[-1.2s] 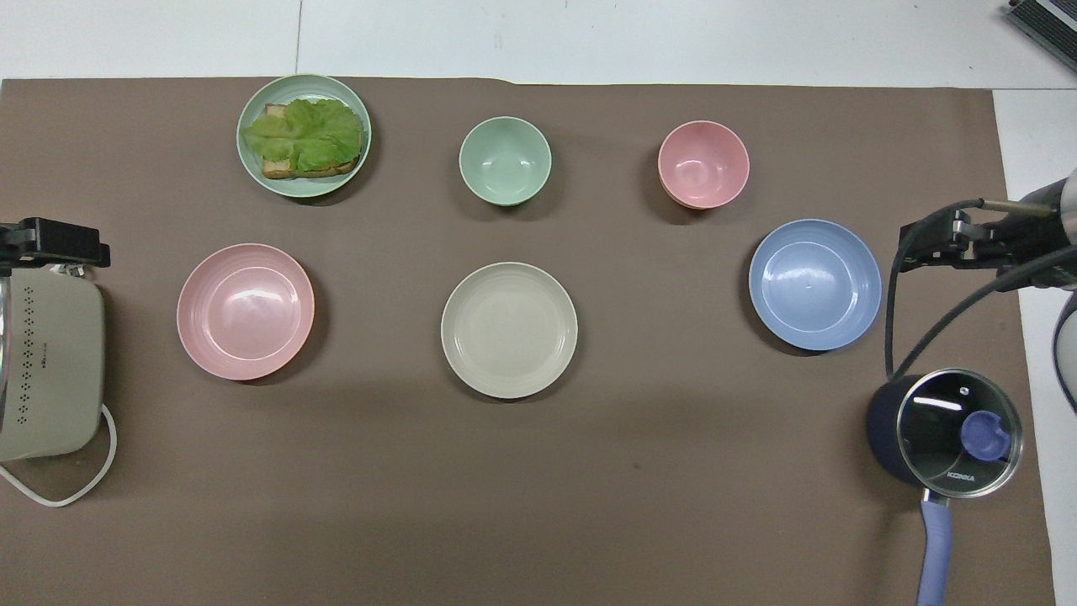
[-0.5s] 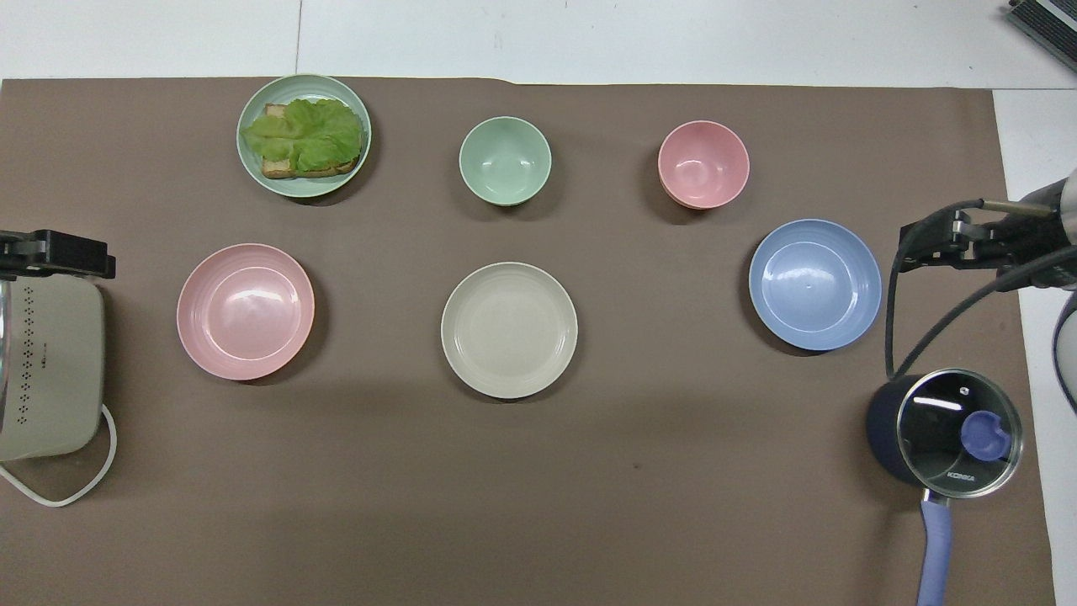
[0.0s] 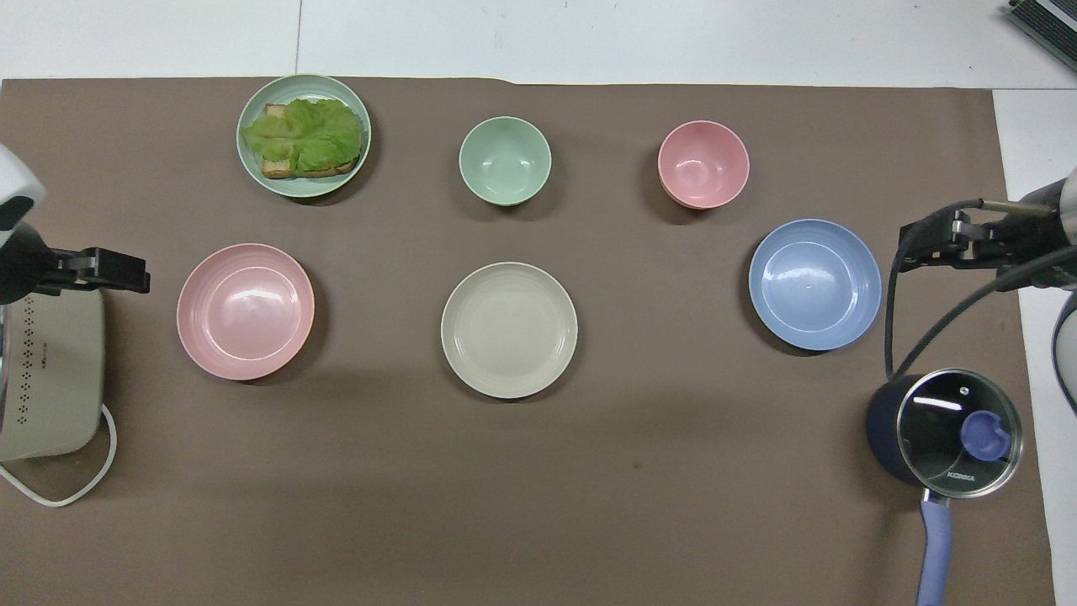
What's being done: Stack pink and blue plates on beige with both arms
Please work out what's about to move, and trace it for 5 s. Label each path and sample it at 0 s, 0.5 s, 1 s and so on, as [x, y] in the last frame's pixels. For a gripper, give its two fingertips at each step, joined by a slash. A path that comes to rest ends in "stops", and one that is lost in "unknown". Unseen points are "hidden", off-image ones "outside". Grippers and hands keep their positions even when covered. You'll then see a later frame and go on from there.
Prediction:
pink plate: [246, 311] [246, 311] [245, 312] [243, 319] [252, 328] [323, 310] [491, 317] [505, 327] stops
blue plate: [814, 284] [814, 284] [814, 284] [814, 284] [814, 284] [814, 284] [814, 284] [814, 284] [814, 284] [814, 284] [782, 279]
robot's left gripper: [192, 300]/[123, 306] [212, 327]/[151, 337] [206, 339]/[157, 351] [187, 352]/[182, 354] [179, 333]/[175, 334] [371, 320]/[367, 321] [429, 329]/[421, 331] [420, 307]/[365, 325] [224, 257]/[150, 271] [146, 222]/[56, 228] [140, 223]/[49, 229]
robot's right gripper: [998, 279]/[903, 261] [997, 278]/[902, 262] [998, 278]/[903, 261] [998, 279]/[903, 261] [1000, 274]/[905, 257] [1025, 258]/[943, 252] [958, 265]/[898, 262] [912, 276]/[865, 272] [894, 290]/[858, 287] [872, 287]/[869, 286] [866, 273]/[863, 273]

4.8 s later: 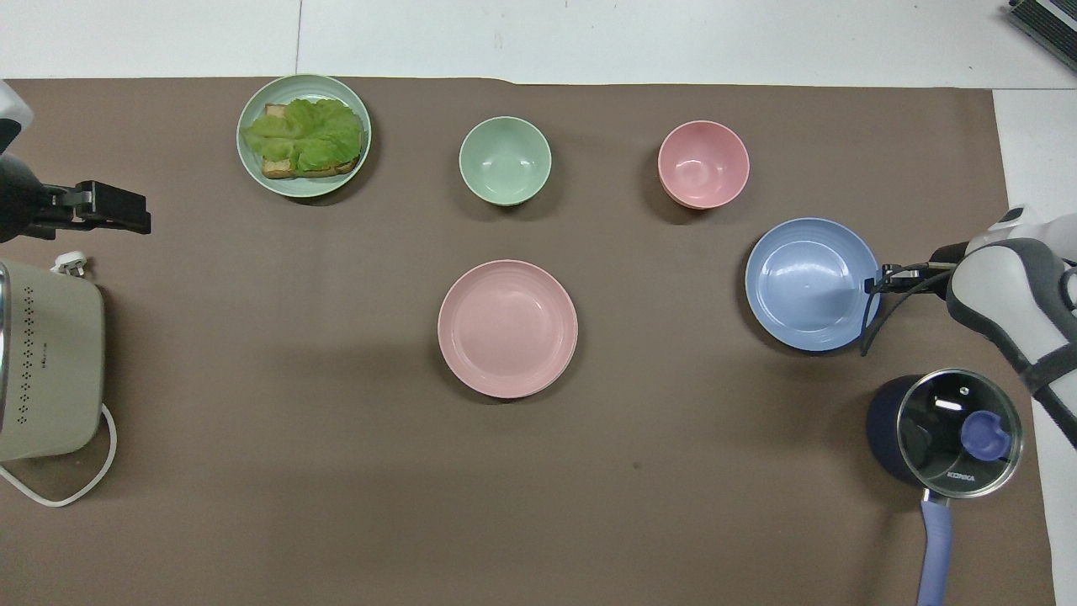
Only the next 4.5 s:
blue plate: [813, 284] [713, 270] [569, 290] [520, 306] [509, 316] stops
robot's right gripper: [875, 279]/[872, 279] [782, 273]/[779, 272] [623, 303]/[620, 302] [585, 325]/[583, 324] [576, 333]/[567, 330] [607, 348]/[556, 327] [767, 316]/[700, 294] [958, 297]/[874, 276] [1019, 283]/[921, 266] [1012, 283]/[915, 266]

